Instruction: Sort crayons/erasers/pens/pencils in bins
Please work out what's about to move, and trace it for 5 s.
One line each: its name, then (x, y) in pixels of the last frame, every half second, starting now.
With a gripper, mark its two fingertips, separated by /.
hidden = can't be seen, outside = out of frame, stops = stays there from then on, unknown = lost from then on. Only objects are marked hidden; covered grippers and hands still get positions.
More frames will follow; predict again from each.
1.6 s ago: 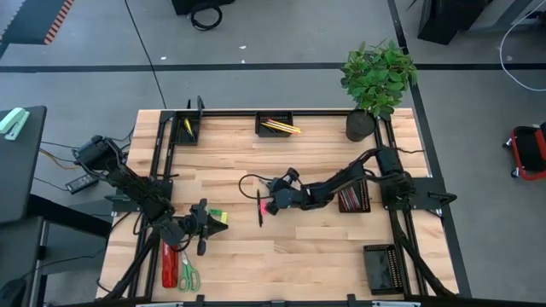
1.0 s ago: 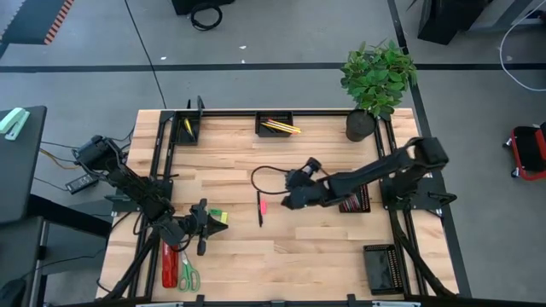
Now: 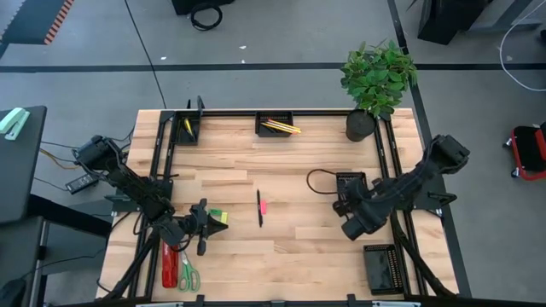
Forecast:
robot's left gripper: (228, 227)/(228, 227) (228, 225)/(228, 226) (228, 224)/(228, 225) (228, 224)/(228, 224) (228, 224)/(228, 225) (228, 224)/(228, 225) (228, 224)/(228, 225) (228, 224)/(228, 225) (235, 231)/(235, 232) (247, 212)/(246, 221) (250, 201)/(252, 208)
robot's right gripper: (350, 187)/(351, 187) (349, 192)/(353, 190) (314, 202)/(319, 196) (276, 215)/(280, 209) (256, 220)/(260, 214) (260, 219)/(264, 214) (267, 215)/(267, 214) (265, 208)/(265, 208) (269, 210)/(269, 210) (270, 218)/(270, 218) (267, 220)/(267, 220)

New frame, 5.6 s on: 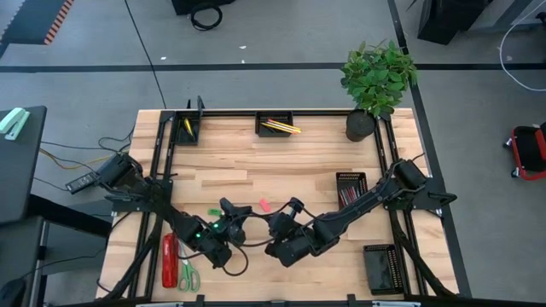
black pen: (254, 213) (256, 206) (247, 191) (230, 171) (219, 157) (210, 148) (206, 136) hidden hidden hidden hidden
robot's left gripper: (251, 206)/(252, 207) (251, 200)/(251, 202) (244, 189)/(244, 191) (222, 169)/(224, 171) (213, 160)/(214, 161) (204, 150)/(206, 152) (197, 130)/(199, 131) (183, 121)/(184, 123) (183, 126)/(184, 127) (183, 126)/(186, 128) (182, 118)/(183, 120)
robot's right gripper: (267, 219)/(267, 219) (270, 216)/(272, 211) (280, 214)/(286, 206) (289, 217)/(295, 209) (293, 224)/(298, 216) (288, 206)/(293, 198) (281, 182)/(284, 174) (267, 176)/(269, 168) (265, 185)/(265, 176) (255, 182)/(255, 173) (256, 174)/(256, 165)

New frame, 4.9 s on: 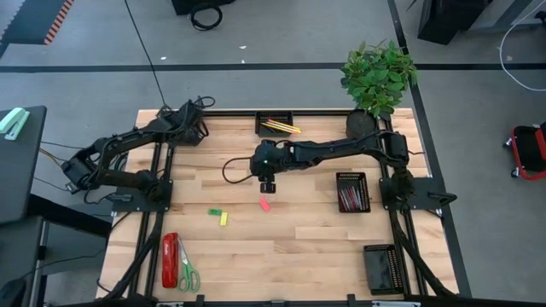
robot's left gripper: (181, 120)/(184, 122) (186, 119)/(187, 120) (214, 134)/(214, 134) (217, 134)/(217, 134) (224, 156)/(224, 156) (226, 173)/(226, 174) (228, 186)/(228, 186) (232, 192)/(232, 193) stops
robot's right gripper: (255, 175)/(255, 166) (260, 175)/(260, 166) (257, 179)/(258, 170) (247, 197)/(249, 188) (265, 195)/(270, 188) (268, 207)/(273, 199) (265, 210)/(270, 202) (268, 210)/(272, 203) (269, 211)/(273, 203) (269, 215)/(272, 207) (264, 210)/(269, 203)

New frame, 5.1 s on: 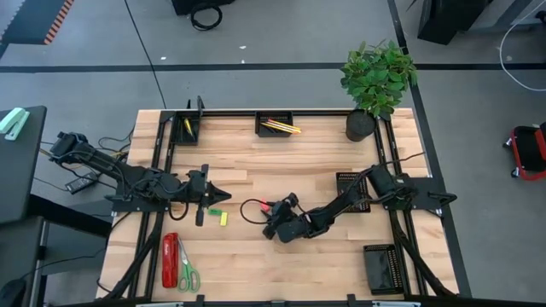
pink eraser: (264, 206) (265, 206) (269, 209) (296, 219) hidden (377, 255) hidden (383, 270) stops
robot's left gripper: (231, 195)/(231, 196) (231, 195)/(231, 196) (231, 195)/(231, 196) (231, 195)/(231, 197) (231, 196)/(231, 196) (231, 196)/(231, 196) (231, 196)/(231, 196) (231, 193)/(231, 194) (225, 190)/(225, 191) (220, 198)/(221, 200) (224, 203)/(225, 209)
robot's right gripper: (264, 210)/(269, 203) (264, 210)/(267, 206) (265, 211)/(267, 208) (303, 225)/(304, 222) (357, 249)/(359, 246) (380, 257)/(382, 255) (378, 259)/(384, 252) (343, 248)/(347, 238) (298, 232)/(302, 222) (287, 232)/(290, 222) (287, 235)/(290, 224)

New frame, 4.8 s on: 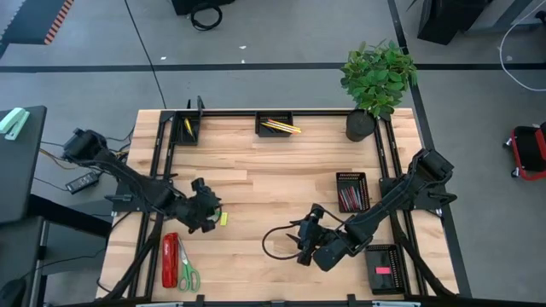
green eraser: (215, 211) (215, 211) (215, 211) (215, 211) (215, 211) (215, 211) (215, 212) (216, 212) (220, 213) (224, 214) (234, 215)
robot's left gripper: (221, 200)/(222, 205) (219, 212)/(220, 219) (215, 206)/(216, 212) (214, 207)/(215, 213) (213, 207)/(213, 214) (213, 204)/(214, 212) (215, 208)/(216, 216) (215, 210)/(215, 215) (220, 211)/(221, 217) (224, 210)/(224, 215) (233, 213)/(233, 217)

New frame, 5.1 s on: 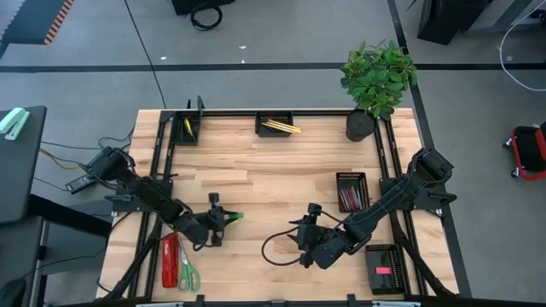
green eraser: (236, 216) (258, 227) (265, 225) (267, 226) (268, 226) (269, 226) (269, 225) (279, 229) (301, 237) (327, 239) (354, 236)
robot's left gripper: (237, 214)/(237, 218) (258, 224)/(258, 228) (266, 222)/(266, 227) (267, 224)/(268, 228) (268, 224)/(269, 228) (268, 223)/(269, 228) (268, 223)/(269, 228) (270, 222)/(270, 228) (266, 227)/(265, 232) (261, 226)/(261, 230) (261, 225)/(261, 229)
robot's right gripper: (288, 234)/(290, 223) (287, 247)/(287, 236) (284, 247)/(281, 238) (275, 233)/(273, 224) (272, 233)/(269, 225) (270, 229)/(269, 226) (270, 227)/(270, 226) (274, 225)/(273, 224) (298, 236)/(298, 235) (333, 246)/(333, 244) (357, 238)/(357, 236)

